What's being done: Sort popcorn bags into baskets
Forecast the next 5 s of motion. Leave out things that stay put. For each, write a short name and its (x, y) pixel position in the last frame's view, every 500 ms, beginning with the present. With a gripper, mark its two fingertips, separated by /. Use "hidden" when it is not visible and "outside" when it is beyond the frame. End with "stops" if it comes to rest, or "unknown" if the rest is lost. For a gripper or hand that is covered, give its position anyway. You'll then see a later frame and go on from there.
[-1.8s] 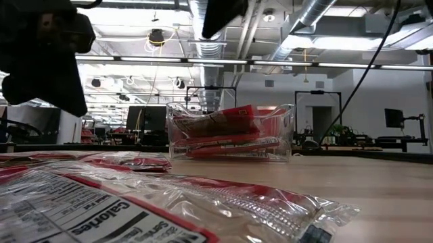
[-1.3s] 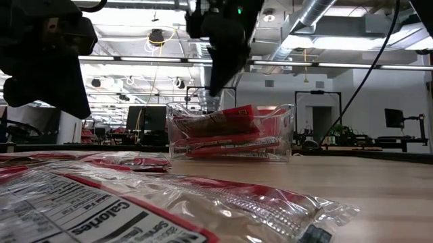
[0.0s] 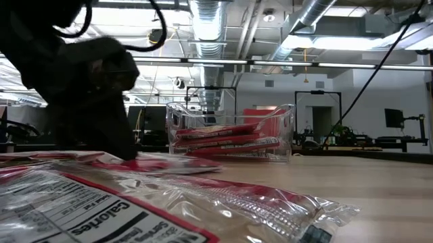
red popcorn bag: (153, 164) (171, 166) (175, 167) (177, 167) (177, 167) (177, 167) (182, 162) (205, 131) (218, 76) (232, 91) (224, 113)
robot's left gripper: (124, 171)/(124, 171) (132, 199)/(132, 199) (135, 200)/(135, 200) (139, 199)/(139, 199) (141, 198)/(141, 198) (144, 196)/(144, 196) (153, 192)/(153, 192) (154, 113)/(154, 113) (152, 30)/(152, 30) (142, 48)/(142, 48) (137, 58)/(137, 58)
robot's right gripper: outside (252, 25)/(276, 56) (228, 91)/(249, 117) (208, 131)/(231, 152) (200, 152)/(223, 172) (199, 156)/(216, 174) (208, 167)/(210, 168) (222, 110)/(222, 110) (232, 54)/(232, 54) (241, 81)/(241, 81) (233, 95)/(232, 92)

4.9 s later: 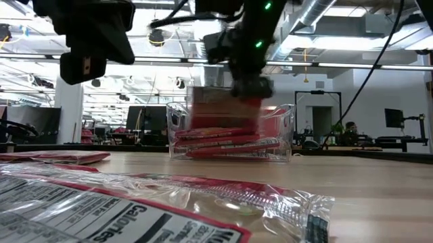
red popcorn bag: (225, 110) (221, 124) stops
red popcorn bag: (50, 158) (50, 158) (49, 153) (61, 150) (112, 153) (120, 153) (129, 153) (133, 153) (133, 151) (145, 117) (190, 79)
robot's left gripper: (138, 57)/(138, 57) (138, 58)/(138, 58) (27, 111)/(27, 111) (20, 167)/(20, 167) (52, 197)/(52, 197) (51, 198)/(51, 198) (63, 199)/(63, 199) (66, 198)/(66, 198) (69, 197)/(69, 197) (69, 191)/(69, 191) (86, 83)/(86, 82)
robot's right gripper: (235, 95)/(235, 94) (224, 84)/(222, 77) (237, 29)/(237, 36) (254, 2)/(257, 16) (188, 7)/(209, 36) (163, 68)/(182, 88) (162, 104)/(183, 118) (147, 123)/(170, 137) (127, 128)/(149, 147) (137, 124)/(138, 126) (213, 54)/(213, 54)

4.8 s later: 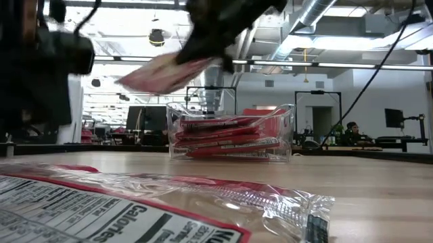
red popcorn bag: (165, 73) (227, 89) (239, 110) (231, 121) stops
red popcorn bag: (34, 173) (34, 173) (34, 173) (34, 173) (34, 173) (34, 173) hidden hidden (167, 173) (188, 172) (202, 162)
red popcorn bag with nutrition label: (143, 211) (143, 211) (143, 211) (143, 211) (143, 211) (143, 211) (179, 204) (285, 195) (352, 190) (362, 189) (363, 189)
robot's left gripper: (72, 124)/(72, 124) (91, 82)/(91, 82) (89, 90)/(89, 90) (91, 93)/(91, 93) outside outside outside (85, 202)/(85, 202) (109, 198)/(109, 198) (128, 203)/(128, 203) (135, 199)/(135, 199)
robot's right gripper: (174, 61)/(175, 61) (243, 77)/(243, 77) (249, 106)/(249, 106) (238, 94)/(234, 97) (238, 48)/(236, 58) (246, 5)/(243, 22) outside (215, 42)/(223, 69) (215, 106)/(223, 128) (217, 155)/(226, 177) (226, 163)/(227, 166)

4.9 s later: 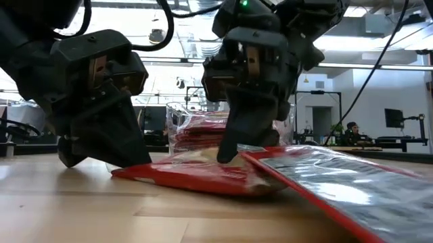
red popcorn bag: (199, 173) (215, 117) (232, 69) (237, 83) (237, 106) (238, 114) (238, 116) (238, 116) hidden hidden hidden
red popcorn bag with nutrition label: (362, 188) (368, 195) (372, 201) (372, 201) (372, 201) (372, 201) (372, 201) (372, 201) (376, 203) (380, 204) (382, 204)
robot's left gripper: (134, 199)/(134, 199) (132, 154)/(132, 154) (119, 62)/(119, 62) (112, 68)/(112, 68) (110, 71)/(110, 71) (111, 72)/(111, 72) (195, 50)/(195, 50) (271, 112)/(271, 112) (299, 149)/(299, 149) (350, 223)/(350, 223) outside
robot's right gripper: (224, 161)/(227, 170) (221, 130)/(221, 131) (237, 59)/(237, 60) (240, 72)/(240, 72) (235, 104)/(235, 104) (233, 94)/(227, 98) (257, 16)/(254, 29) outside outside outside outside

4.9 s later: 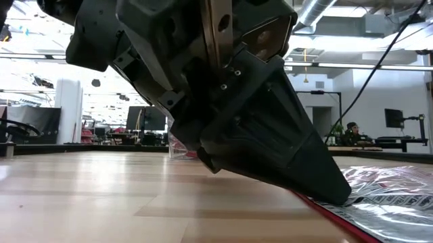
red popcorn bag with nutrition label: (382, 205) (382, 204) (367, 203) (341, 185) (271, 97) (229, 53) (228, 74) (234, 92) (240, 105) (245, 111) (245, 111)
robot's left gripper: outside outside outside (250, 195)/(250, 195) outside outside outside outside outside outside outside
robot's right gripper: outside outside outside (391, 170)/(393, 172) (278, 46)/(278, 46) (242, 41)/(242, 41) (238, 62)/(238, 62) (247, 89)/(245, 85) (258, 101)/(248, 91) (226, 68)/(223, 62) outside

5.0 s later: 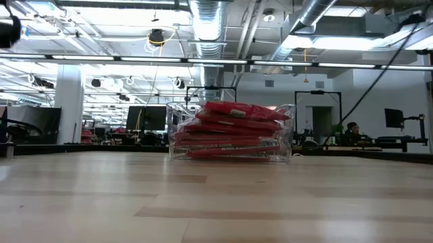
robot's left gripper: outside outside outside (79, 21)/(79, 21) (80, 59)/(80, 59) (76, 64)/(76, 64) (68, 63)/(68, 63) stops
robot's right gripper: outside outside (310, 14)/(308, 24) (338, 18)/(335, 27) (332, 50)/(330, 58) (331, 65)/(330, 72) stops

